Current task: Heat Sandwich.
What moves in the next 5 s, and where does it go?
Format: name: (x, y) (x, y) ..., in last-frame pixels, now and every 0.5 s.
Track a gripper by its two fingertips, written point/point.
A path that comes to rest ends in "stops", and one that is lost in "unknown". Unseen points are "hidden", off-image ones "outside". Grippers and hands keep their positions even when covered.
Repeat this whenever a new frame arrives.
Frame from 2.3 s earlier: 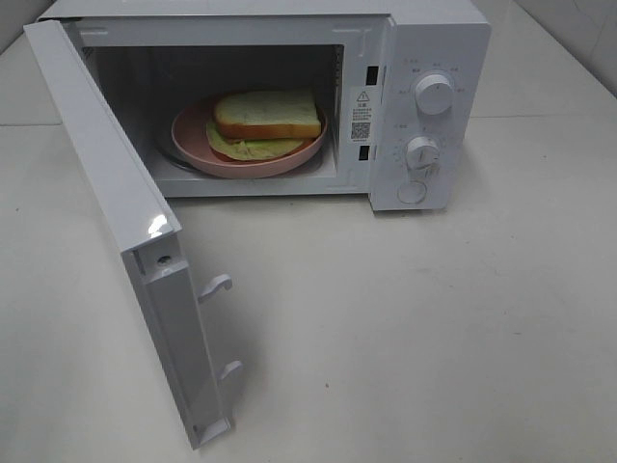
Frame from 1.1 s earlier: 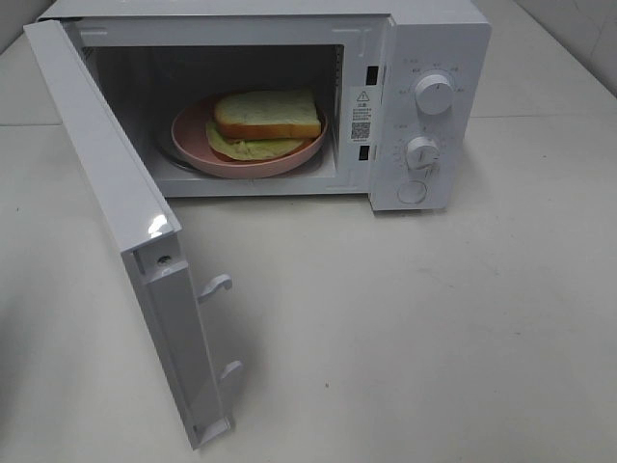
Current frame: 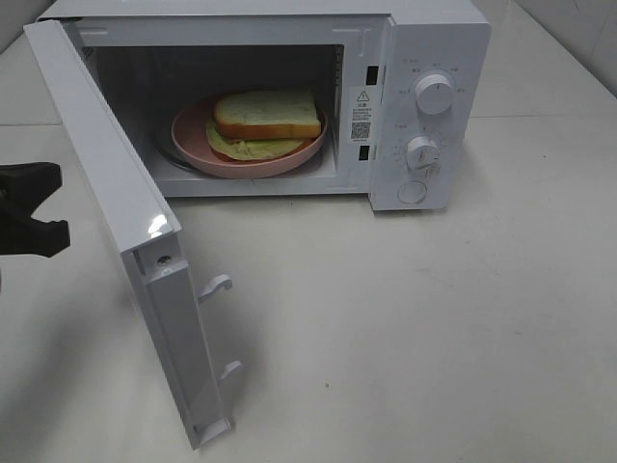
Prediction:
white microwave door: (129, 222) (189, 180) (216, 141) (220, 128) (220, 122) stops
left gripper: (56, 170)/(60, 178) (137, 157)/(141, 166) (214, 130)/(218, 138) (285, 110)/(289, 117) (338, 100)/(343, 107) (357, 100)/(362, 106) (358, 97)/(363, 103) (346, 110)/(351, 115) (313, 138)/(322, 144) (245, 183)/(261, 192) (130, 183)/(143, 192)

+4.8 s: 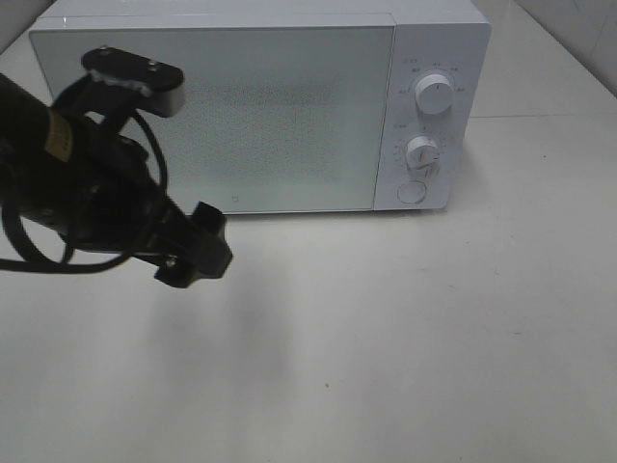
left gripper: (205, 209)/(222, 219) (17, 144)/(26, 152) outside outside outside outside outside outside outside outside outside

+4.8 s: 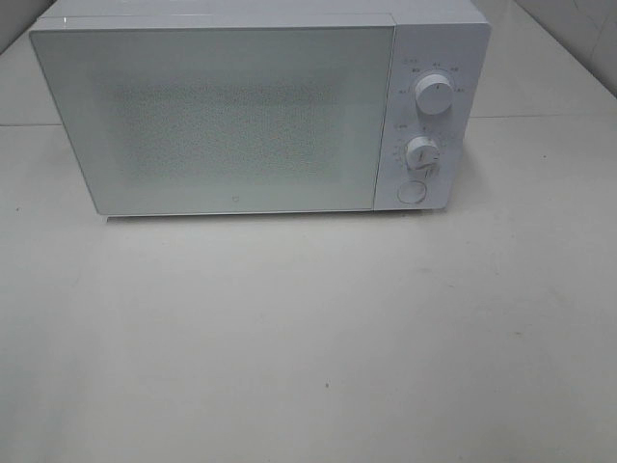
right gripper: outside outside outside outside (583, 97)/(588, 85) (545, 116)/(553, 105) (486, 148)/(506, 149) (444, 169)/(476, 177) (425, 174)/(472, 179) (411, 166)/(458, 170) (398, 162)/(447, 162)

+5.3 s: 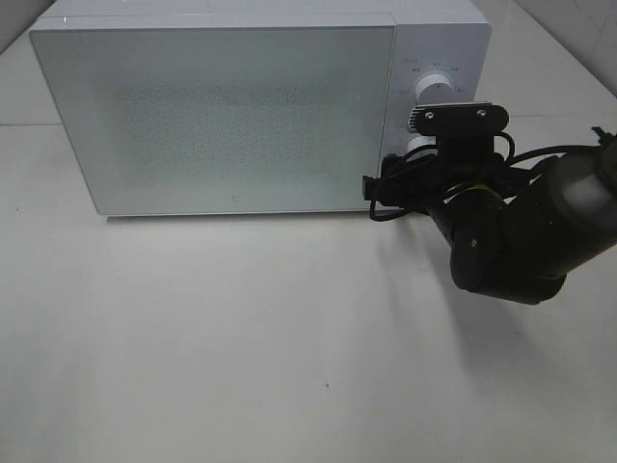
right gripper: (391, 162)/(443, 160) (392, 161)/(443, 159) (398, 158)/(441, 157) (404, 155)/(439, 154) (407, 151)/(438, 156) (409, 146)/(437, 160) (415, 141)/(431, 165) (422, 138)/(423, 169) (426, 138)/(419, 169) (426, 138)/(419, 169) (424, 129)/(415, 175)

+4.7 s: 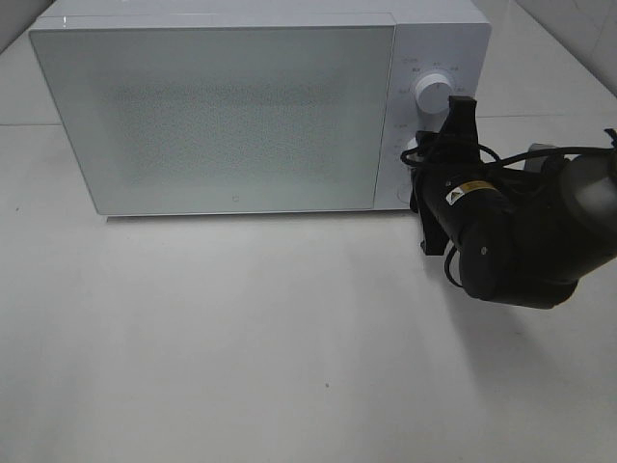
right gripper: (426, 138)/(419, 169) (423, 123)/(413, 179) (425, 121)/(416, 187) (428, 128)/(418, 188) (426, 140)/(411, 181) (425, 172)/(423, 189) (425, 207)/(439, 201) (500, 241)/(523, 222) (577, 260)/(602, 238) outside outside

